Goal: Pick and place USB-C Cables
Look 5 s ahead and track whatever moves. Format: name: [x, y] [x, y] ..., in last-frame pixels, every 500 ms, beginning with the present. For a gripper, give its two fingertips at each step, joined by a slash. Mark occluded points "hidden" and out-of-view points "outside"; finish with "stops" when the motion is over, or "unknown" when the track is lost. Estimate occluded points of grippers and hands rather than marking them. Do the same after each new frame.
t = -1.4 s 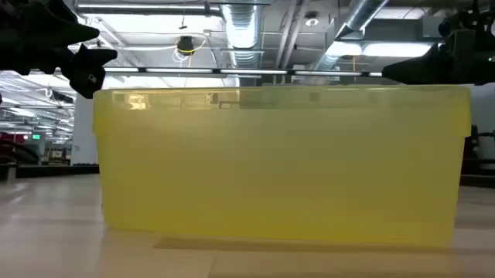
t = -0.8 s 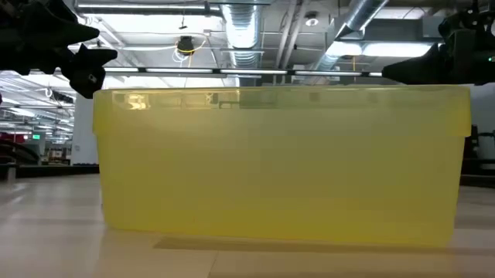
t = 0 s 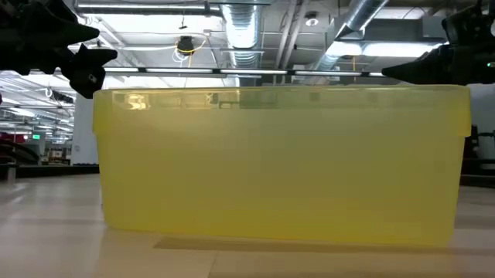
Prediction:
robot's left gripper: [113, 54]/[97, 37] [119, 56]/[107, 40] [124, 59]/[115, 44] [131, 61]/[130, 48] [129, 48]/[130, 35] [137, 53]/[140, 40] [189, 78]/[199, 70] [204, 96]/[218, 91] [204, 96]/[219, 91] [207, 92]/[222, 86] [215, 25]/[224, 5]
robot's right gripper: [381, 79]/[380, 78] [382, 72]/[381, 81] [383, 53]/[381, 64] [385, 48]/[381, 61] [374, 24]/[373, 37] [322, 49]/[327, 57] [296, 122]/[309, 128] [267, 161]/[284, 166] [266, 196]/[284, 194] [279, 181]/[281, 181] [285, 44]/[286, 45]

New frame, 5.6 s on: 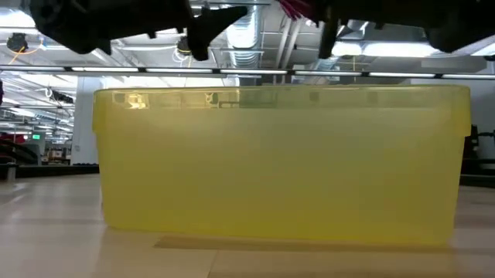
translucent yellow plastic bin: [281, 163] [281, 163] [281, 163] [281, 163] [281, 163] [281, 163] [281, 163] [281, 163] [281, 163] [271, 163] [268, 162]
red braided cable bundle: [294, 5] [288, 5] [283, 6] [277, 8] [263, 12] [221, 10] [204, 5] [214, 23] [223, 42] [236, 89] [234, 93]
robot's left gripper: [249, 8]/outside outside outside outside [250, 4]/[250, 4] outside outside [260, 38]/[260, 38] [255, 24]/[255, 24] [267, 87]/[267, 86] [258, 96]/[258, 96]
robot's right gripper: outside outside [257, 1]/[257, 4] [258, 2]/[258, 5] outside/[268, 12] outside outside outside outside outside outside

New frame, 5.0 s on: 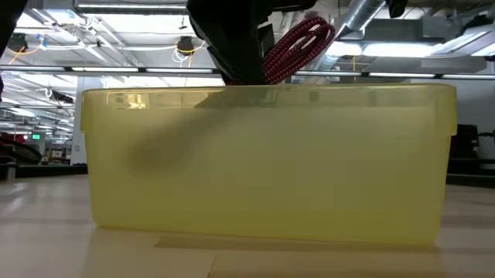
translucent yellow plastic bin: [268, 162] [249, 162] [237, 162] stops
red braided cable bundle: [234, 93] [232, 110] [235, 122] [239, 132] [235, 147] [237, 166] [239, 185] [240, 196] stops
robot's left gripper: [258, 96]/[258, 96] [253, 120]/[253, 120] [258, 125]/[258, 125] [257, 137]/[257, 137] [259, 137]/[258, 134] [262, 141]/[257, 130] [245, 60]/[239, 48] outside outside [189, 22]/[187, 6] [189, 24]/[188, 8]
robot's right gripper: outside outside outside outside outside outside outside [341, 26]/[344, 44] [285, 80]/[290, 92] [255, 150]/[261, 152] [228, 182]/[236, 182]

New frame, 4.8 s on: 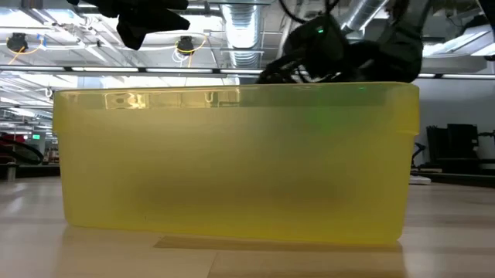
robot's left gripper: [189, 24]/[188, 8] [189, 24]/[188, 9] [189, 26]/[189, 10] [189, 26]/[189, 10] [189, 26]/[189, 10] [193, 15]/outside outside outside outside outside outside
robot's right gripper: [225, 175]/[233, 171] [228, 182]/[236, 183] [228, 182]/[234, 182] [231, 182]/[232, 182] [229, 147]/[229, 147] [235, 61]/[235, 62] outside outside outside outside outside

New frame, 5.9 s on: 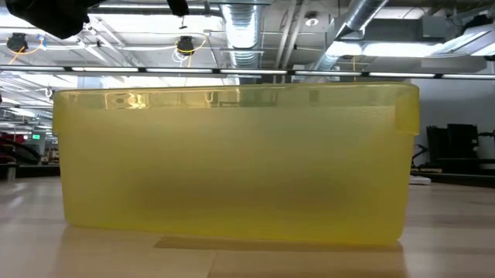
translucent yellow plastic bin: [237, 162] [237, 162] [237, 162] [234, 162] [227, 162] [220, 162] stops
red braided cable bundle: [240, 196] [240, 196] [240, 196] [237, 196] [231, 196] [225, 195] stops
robot's left gripper: outside outside outside [228, 12]/[228, 10] [220, 136]/[220, 135] [218, 145]/[218, 143] [222, 144]/[223, 139] [234, 66]/[229, 36] [193, 55]/[184, 50] [187, 110]/[185, 110] [183, 135]/[182, 136]
robot's right gripper: outside outside outside outside outside outside outside outside outside [325, 1]/[322, 18] [291, 68]/[294, 74]

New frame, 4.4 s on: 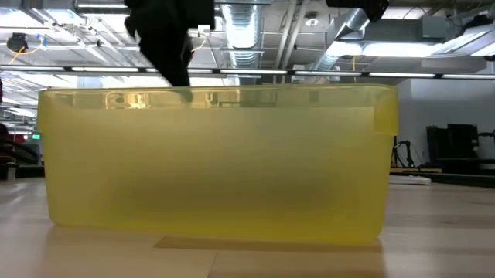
robot's left gripper: [192, 99]/[189, 97] [180, 132]/[179, 133] [189, 136]/[190, 136] [191, 135]/[192, 135] [192, 135]/[193, 135] [189, 136]/[190, 136] [188, 136]/[190, 137] [186, 138]/[191, 136] [186, 132]/[194, 133] [195, 130]/[201, 126] [249, 69]/[251, 49]
robot's right gripper: outside/[325, 10] [297, 61]/[299, 68] [269, 80]/[273, 85] [241, 101]/[246, 108] [235, 99]/[240, 106] [205, 145]/[213, 148] [197, 178]/[209, 179] [211, 187]/[217, 189] [219, 189]/[220, 189] [263, 145]/[263, 145] [325, 93]/[325, 93]

